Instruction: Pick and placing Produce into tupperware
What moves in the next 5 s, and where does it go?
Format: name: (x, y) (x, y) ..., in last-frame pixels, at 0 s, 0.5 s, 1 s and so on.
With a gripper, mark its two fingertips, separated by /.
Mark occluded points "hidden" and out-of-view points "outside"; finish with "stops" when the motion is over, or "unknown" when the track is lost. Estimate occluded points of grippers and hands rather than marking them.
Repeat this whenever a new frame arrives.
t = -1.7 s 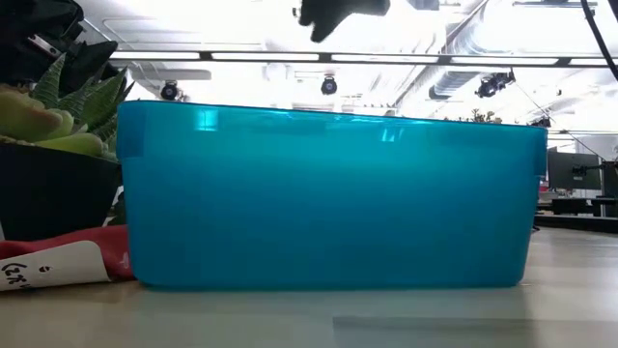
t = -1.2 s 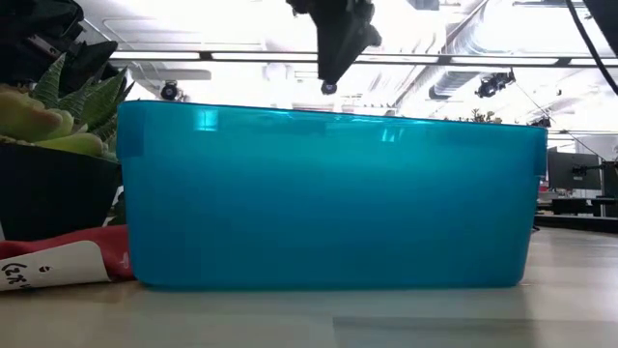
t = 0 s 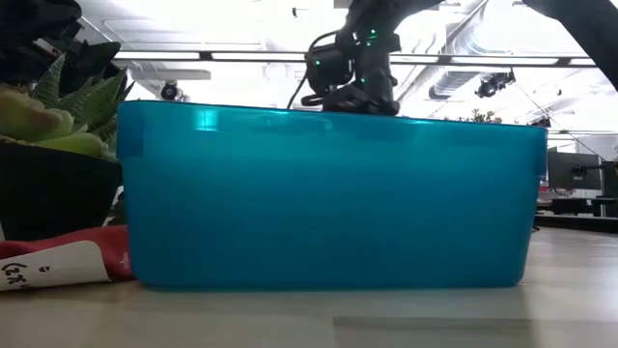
robot's left gripper: (113, 28)/outside (113, 28)/outside (113, 28)/outside (113, 28)/outside (113, 28)/outside (113, 28)/outside (114, 26)/outside (147, 31)/outside (157, 46)/(147, 14) (156, 66)/(149, 35) (156, 66)/(149, 35)
robot's right gripper: (374, 168)/(383, 171) (331, 163)/(341, 169) (318, 167)/(333, 175) (323, 185)/(342, 191) (327, 201)/(346, 207) (322, 209)/(341, 216) (324, 214)/(343, 220) (324, 214)/(343, 220) (326, 215)/(341, 219) (313, 203)/(328, 208) (298, 169)/(312, 176)

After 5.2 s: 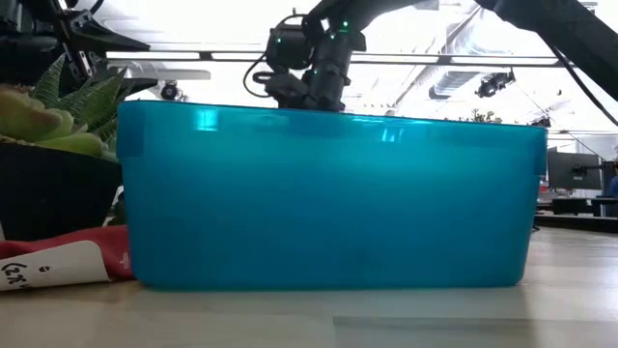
orange toy carrot: hidden (290, 77) (292, 60) (291, 38) (292, 35) (295, 56) (294, 106) (292, 177) (287, 208) (286, 232) (286, 232)
robot's left gripper: (156, 66)/(149, 35) (156, 66)/(149, 35) (156, 65)/(148, 34) (155, 64)/(147, 33) (152, 61)/(142, 29) (149, 59)/(137, 25) (136, 52)/(117, 16) (127, 49)/(104, 10) stops
robot's right gripper: (296, 158)/(311, 165) (278, 97)/(291, 110) (278, 51)/(290, 70) (271, 23)/(285, 47) (274, 4)/(286, 32) (276, 65)/(288, 90) (283, 105)/(296, 124) (267, 162)/(286, 177) (260, 175)/(288, 192) (255, 128)/(284, 156) (282, 54)/(303, 88)

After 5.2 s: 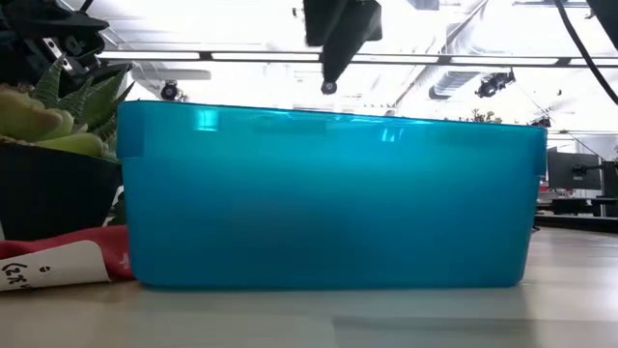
robot's right gripper: (318, 45)/(333, 77) outside/(369, 31) outside outside/(499, 11) (610, 106)/outside outside outside outside outside (599, 161)/outside outside

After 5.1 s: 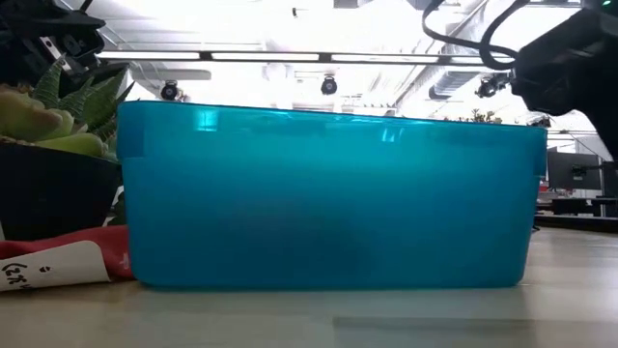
robot's right gripper: outside outside outside outside outside outside (616, 186)/outside (496, 81)/(505, 89) (382, 48)/(390, 58) (364, 48)/(372, 58) (340, 78)/(349, 85)

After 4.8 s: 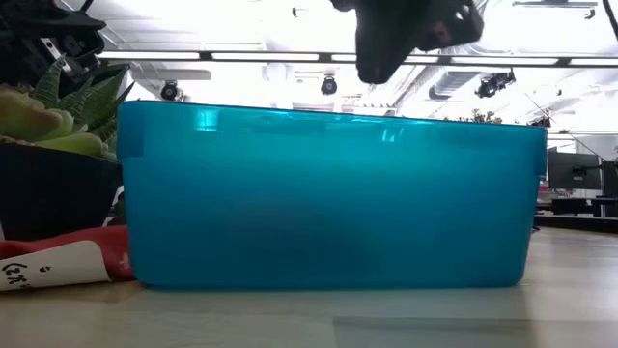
robot's right gripper: (366, 72)/(374, 79) (344, 120)/(353, 126) (346, 129)/(358, 137) (334, 128)/(358, 142) (294, 71)/(317, 86) (332, 105)/(350, 112) (344, 123)/(360, 128) (362, 169)/(378, 173) (364, 176)/(389, 182) (357, 175)/(384, 182) (356, 176)/(384, 183)

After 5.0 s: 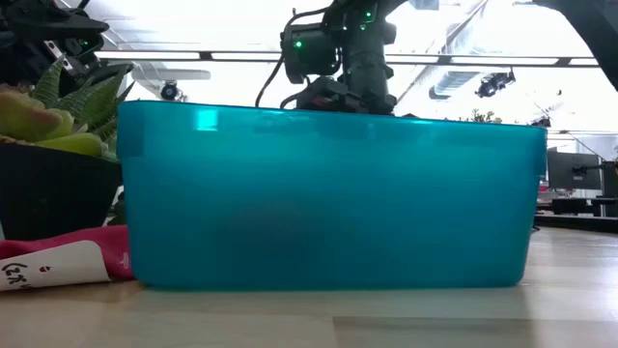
robot's right gripper: (356, 176)/(384, 183) (353, 196)/(382, 201) (369, 210)/(398, 212) (375, 221)/(404, 222) (380, 224)/(401, 224) (382, 224)/(398, 224) (375, 205)/(391, 207) (342, 158)/(359, 165) (313, 98)/(327, 111) outside/(322, 24) outside

